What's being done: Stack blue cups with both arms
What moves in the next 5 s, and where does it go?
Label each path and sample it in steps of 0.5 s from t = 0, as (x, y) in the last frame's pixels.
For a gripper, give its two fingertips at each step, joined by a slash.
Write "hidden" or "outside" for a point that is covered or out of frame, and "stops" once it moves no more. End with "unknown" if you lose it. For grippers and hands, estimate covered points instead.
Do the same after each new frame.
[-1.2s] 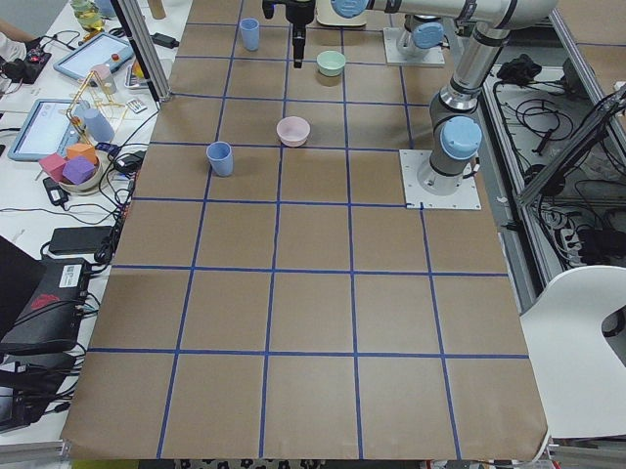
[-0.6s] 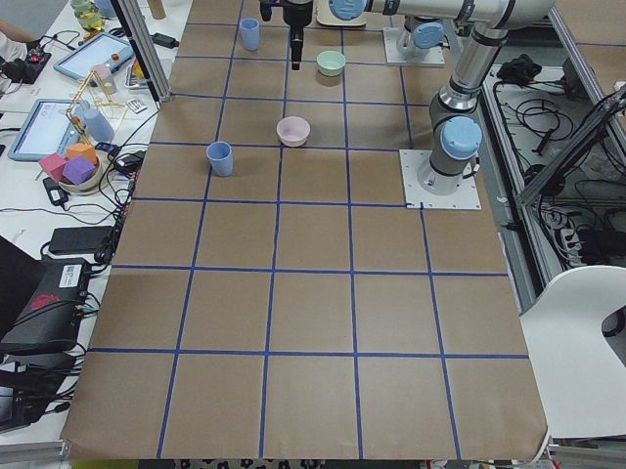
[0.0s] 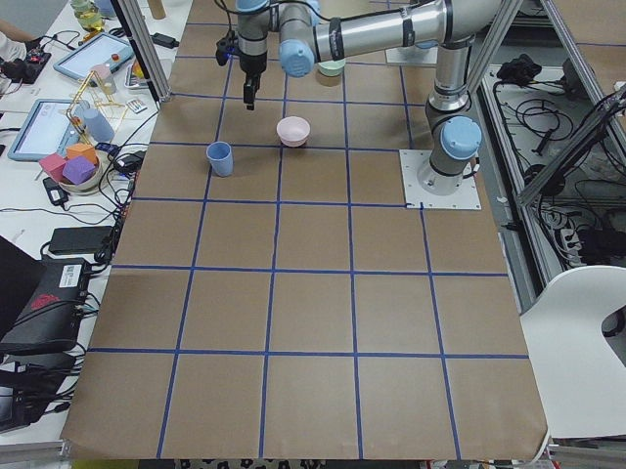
blue cup: (220, 159) (220, 159) (220, 159) (234, 133) (249, 106) (260, 88) (266, 85) stops
blue cup: hidden hidden (249, 34) (249, 34) (249, 34) (249, 34) (249, 34) (250, 33) (252, 31) (258, 41) (264, 52)
left gripper: outside outside outside outside outside outside outside outside (251, 20)/(254, 18) (257, 31)/(260, 27) (263, 42)/(266, 39)
right gripper: (249, 109)/(250, 105) (235, 131)/(236, 126) (221, 153)/(222, 148) (235, 127)/(236, 122) (249, 100)/(250, 96) (258, 81)/(259, 77) (257, 77)/(259, 73) (274, 72)/(275, 68) (301, 66)/(301, 63) stops

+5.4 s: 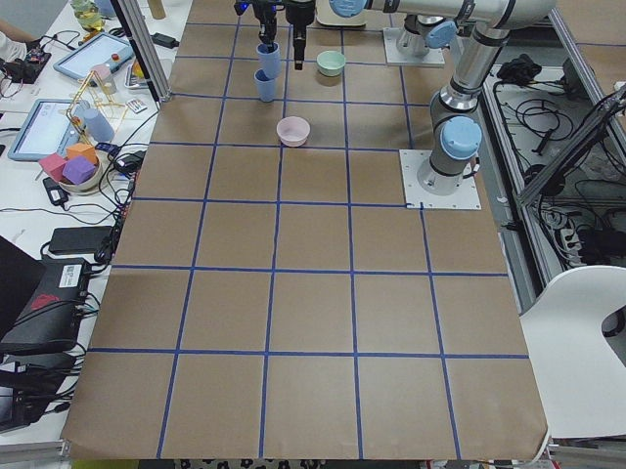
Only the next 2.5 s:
blue cup: (268, 61) (266, 66) (265, 71) stops

